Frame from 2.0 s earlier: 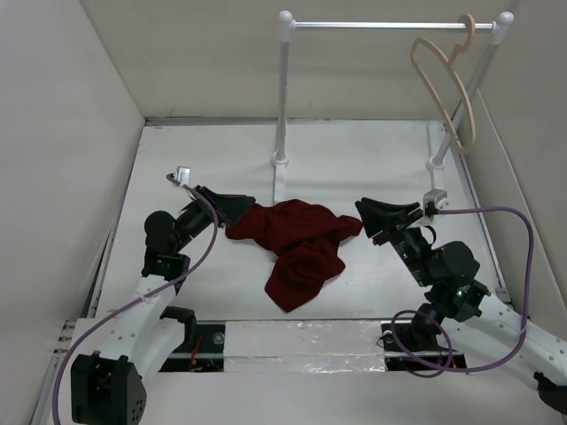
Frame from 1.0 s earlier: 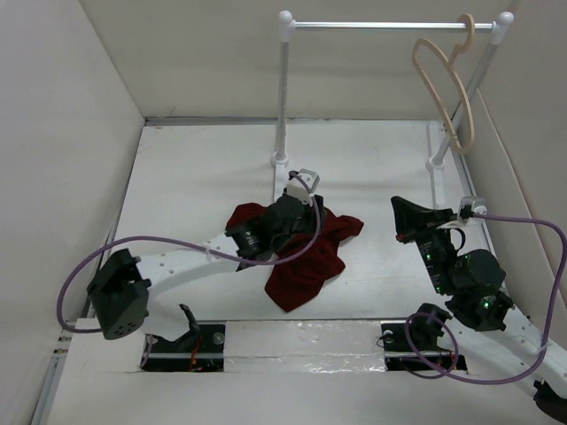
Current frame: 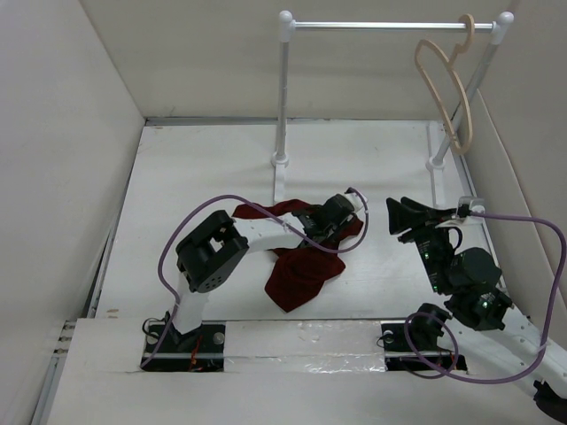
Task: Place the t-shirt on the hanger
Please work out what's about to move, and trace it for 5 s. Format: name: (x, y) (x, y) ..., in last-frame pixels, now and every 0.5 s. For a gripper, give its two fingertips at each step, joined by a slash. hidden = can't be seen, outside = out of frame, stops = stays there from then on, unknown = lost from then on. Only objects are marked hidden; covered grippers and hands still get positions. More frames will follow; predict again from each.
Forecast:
dark red t-shirt: (297, 246) (295, 245) (294, 244) (290, 237) (286, 226) (283, 237) (280, 254) (282, 257) (283, 258) (284, 260) (286, 263)
robot's left gripper: (327, 223)/(331, 227) (316, 211)/(316, 211) (299, 196)/(299, 196) (287, 203)/(287, 203) (282, 186)/(282, 186) (259, 146)/(259, 146) (262, 191)/(262, 191) (265, 195)/(265, 195) (257, 197)/(257, 197) (271, 204)/(271, 204) (275, 202)/(275, 202)
robot's right gripper: (388, 196)/(401, 195) (378, 196)/(380, 195) (332, 219)/(352, 215) (320, 251)/(336, 246) (314, 241)/(314, 241) (285, 260)/(285, 260) (289, 307)/(305, 290) (312, 231)/(314, 230) (294, 233)/(302, 224) (281, 245)/(292, 228) (293, 221)/(302, 209)

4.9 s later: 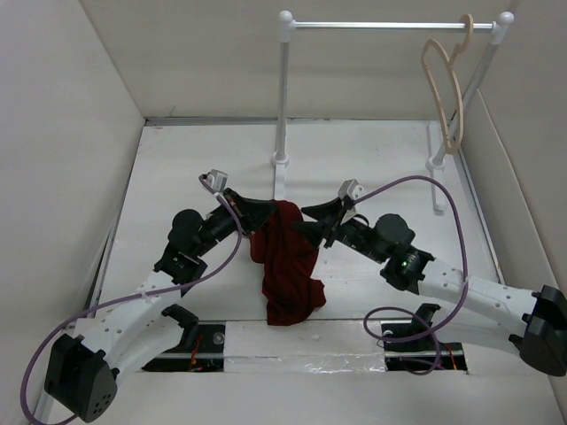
dark red t-shirt: (286, 263) (286, 262) (287, 256) (288, 251) (290, 252) stops
robot's left gripper: (275, 203)/(275, 203) (274, 201)/(274, 201) (275, 202)/(275, 202) (268, 177)/(268, 177) (293, 182)/(297, 183) (310, 212)/(325, 220) (324, 214)/(325, 214) (313, 209)/(313, 209) (294, 209)/(294, 209) (312, 224)/(312, 224) (322, 217)/(322, 217)
robot's right gripper: (292, 220)/(301, 208) (304, 237)/(315, 225) (293, 236)/(296, 230) (320, 197)/(320, 197) (337, 203)/(337, 203) (334, 202)/(334, 202) (334, 202)/(334, 202) (342, 194)/(342, 194) (306, 194)/(306, 194) (333, 214)/(345, 209) (351, 194)/(358, 189)

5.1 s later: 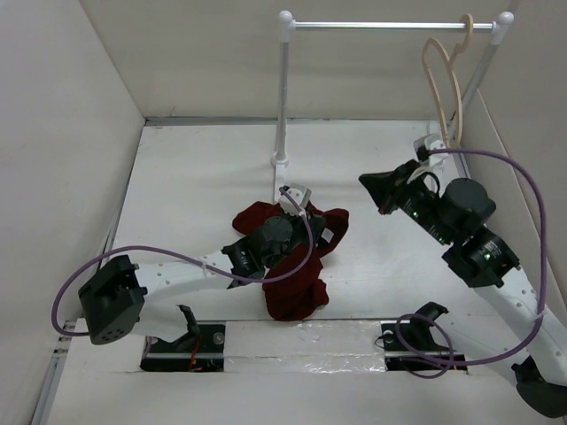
dark red t-shirt: (292, 254) (293, 254) (293, 255) (293, 255) (293, 255) (293, 254) (292, 249) (291, 236) (291, 231) (291, 229) (283, 208)
beige plastic hanger: (447, 83) (445, 82) (446, 83) (446, 81) (449, 79) (441, 85) (375, 165) (378, 209) (371, 230) (358, 218) (310, 184)
robot's left gripper: (323, 217)/(323, 217) (326, 218)/(326, 218) (328, 222)/(328, 222) (329, 223)/(329, 223) (329, 223)/(329, 223) (329, 222)/(329, 222) (303, 197)/(303, 197) (297, 168)/(297, 168) (302, 167)/(302, 167) (304, 166)/(304, 166) (290, 165)/(290, 165)
robot's right gripper: (363, 172)/(363, 172) (472, 70)/(507, 80) (450, 97)/(475, 101) (443, 101)/(458, 104) (451, 98)/(453, 98) (450, 109)/(452, 109) (388, 200)/(389, 199) (402, 237)/(404, 237) (395, 251)/(397, 250) (380, 237)/(381, 236) (336, 205)/(337, 204)

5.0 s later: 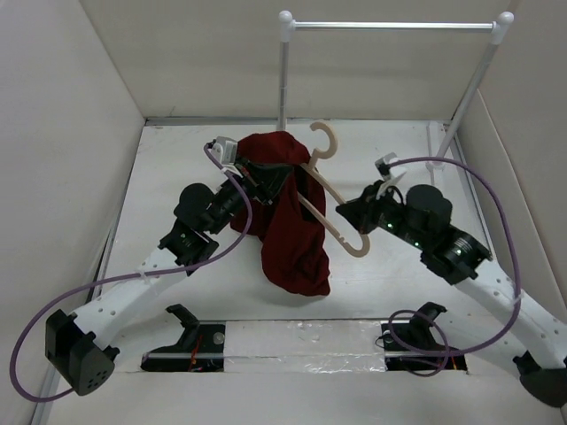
dark red t-shirt: (283, 208) (271, 196) (269, 189) (270, 190) (270, 196) (267, 194) (266, 194) (267, 194) (265, 197) (260, 200) (257, 201)
beige plastic hanger: (310, 184) (282, 172) (285, 169) (288, 173) (287, 176) (279, 173) (276, 175) (277, 175) (275, 178) (266, 182) (260, 183)
robot's left gripper: (290, 165)/(290, 165) (290, 175)/(290, 175) (250, 156)/(263, 158) (265, 135)/(281, 133) (276, 144)/(295, 143) (274, 151)/(289, 148) (260, 159)/(275, 153) (252, 154)/(266, 145) (268, 151)/(278, 144) (270, 150)/(271, 149) (250, 153)/(251, 152)
robot's right gripper: (336, 205)/(337, 204) (302, 190)/(304, 189) (317, 196)/(318, 195) (321, 201)/(322, 200) (316, 203)/(317, 202) (304, 201)/(305, 200) (308, 199)/(309, 198) (307, 200)/(308, 199) (304, 203)/(305, 202) (296, 210)/(297, 208) (308, 215)/(312, 210)

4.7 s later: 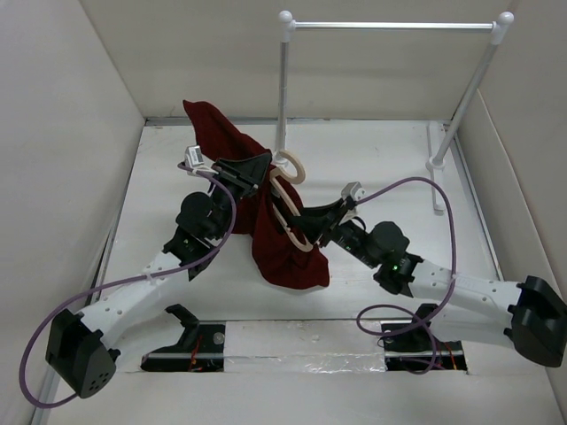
dark red t-shirt: (258, 200) (257, 201) (256, 202) (257, 201) (257, 200) (258, 198) (252, 191) (248, 187) (256, 203) (268, 237) (272, 248)
beige plastic hanger: (262, 182) (258, 184) (258, 186) (258, 187) (260, 186) (260, 185) (255, 174) (250, 165) (255, 179) (262, 209) (264, 225)
robot's left gripper: (264, 154)/(265, 153) (253, 156)/(254, 155) (259, 161)/(260, 160) (261, 162)/(262, 161) (261, 160)/(262, 160) (262, 159)/(262, 158) (259, 156)/(260, 155) (252, 131)/(254, 131) (262, 160)/(264, 159) (266, 187)/(267, 186) (267, 208)/(268, 207)
robot's right gripper: (292, 214)/(298, 208) (312, 227)/(312, 227) (296, 244)/(298, 241) (285, 243)/(288, 240) (294, 247)/(294, 247) (281, 251)/(288, 241) (283, 246)/(283, 246) (291, 271)/(291, 271) (292, 243)/(292, 243) (275, 281)/(277, 279) (284, 266)/(284, 266)

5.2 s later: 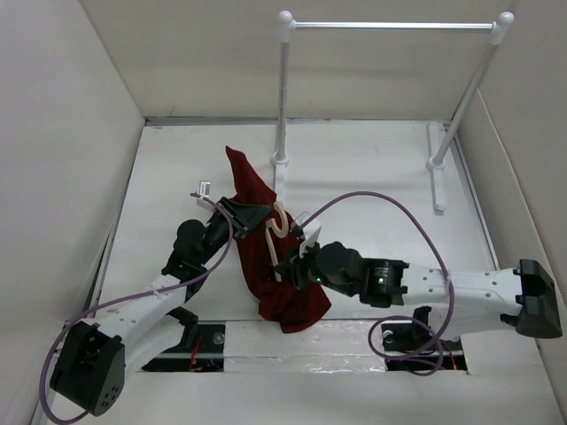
beige plastic hanger: (264, 227) (263, 227) (263, 228) (263, 229) (275, 226) (279, 228) (279, 230) (280, 232) (280, 234) (286, 235) (296, 224)
robot's left gripper: (267, 207)/(268, 206) (266, 208)/(267, 207) (266, 208)/(266, 207) (265, 209)/(265, 208) (243, 192)/(254, 185) (210, 147)/(225, 134) (215, 155)/(226, 143) (219, 156)/(228, 145) (228, 154)/(228, 154) (222, 125)/(222, 125) (220, 116)/(220, 116)
robot's right gripper: (274, 264)/(280, 259) (271, 255)/(279, 250) (270, 246)/(274, 244) (270, 244)/(271, 244) (281, 241)/(282, 241) (286, 244)/(288, 243) (286, 246)/(287, 245) (287, 247)/(288, 247) (286, 247)/(288, 247) (295, 254)/(296, 253) (307, 247)/(308, 246)

